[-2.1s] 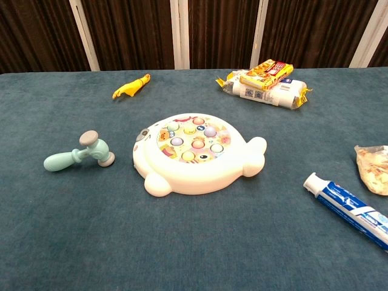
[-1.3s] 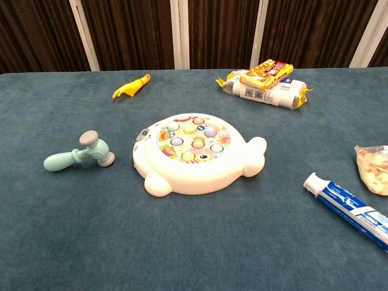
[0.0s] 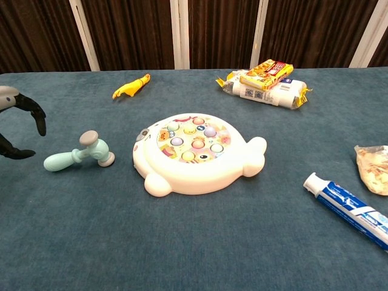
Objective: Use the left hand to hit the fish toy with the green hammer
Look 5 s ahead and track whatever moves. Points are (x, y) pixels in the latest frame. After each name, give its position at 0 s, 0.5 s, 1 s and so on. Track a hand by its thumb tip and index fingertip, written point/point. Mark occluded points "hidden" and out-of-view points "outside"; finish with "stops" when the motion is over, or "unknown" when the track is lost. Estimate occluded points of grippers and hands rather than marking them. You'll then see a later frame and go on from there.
green toy hammer: (82, 153) (82, 153) (82, 153) (82, 153) (82, 153) (81, 149) (78, 136) (84, 104) (104, 84) (126, 84) (143, 92)
five-fingered robot hand: (34, 153)/(43, 135) (65, 152)/(70, 140) (76, 155)/(80, 145) (82, 157)/(85, 147) (85, 158)/(87, 147) (85, 154)/(85, 144) (83, 140)/(80, 132) (90, 108)/(87, 99) (111, 89)/(107, 79) (133, 88)/(129, 79) (150, 95)/(146, 87)

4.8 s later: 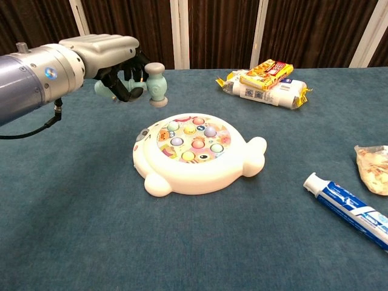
green toy hammer: (135, 86) (155, 101) (151, 106) (153, 107) (165, 103) (169, 111) (170, 106) (132, 101) (70, 118) (57, 133) (58, 148)
five-fingered robot hand: (142, 90)/(138, 81) (162, 104)/(158, 95) (158, 109)/(154, 101) (160, 110)/(156, 102) (172, 106)/(168, 98) (176, 113)/(171, 105) (177, 109)/(172, 101) (139, 104)/(135, 96) (74, 123)/(72, 114) (58, 138)/(57, 130) (60, 152)/(60, 144)

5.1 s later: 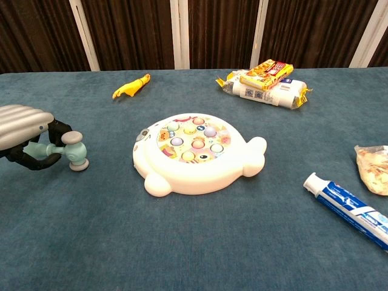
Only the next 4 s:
green toy hammer: (59, 151) (53, 158) (44, 158) (44, 156) stops
five-fingered robot hand: (61, 155)/(61, 147) (55, 165)/(61, 151) (43, 168)/(53, 151) (40, 167)/(53, 145) (35, 172)/(51, 143) (33, 167)/(48, 139) (33, 162)/(46, 140) (30, 163)/(41, 141) (27, 161)/(40, 139)

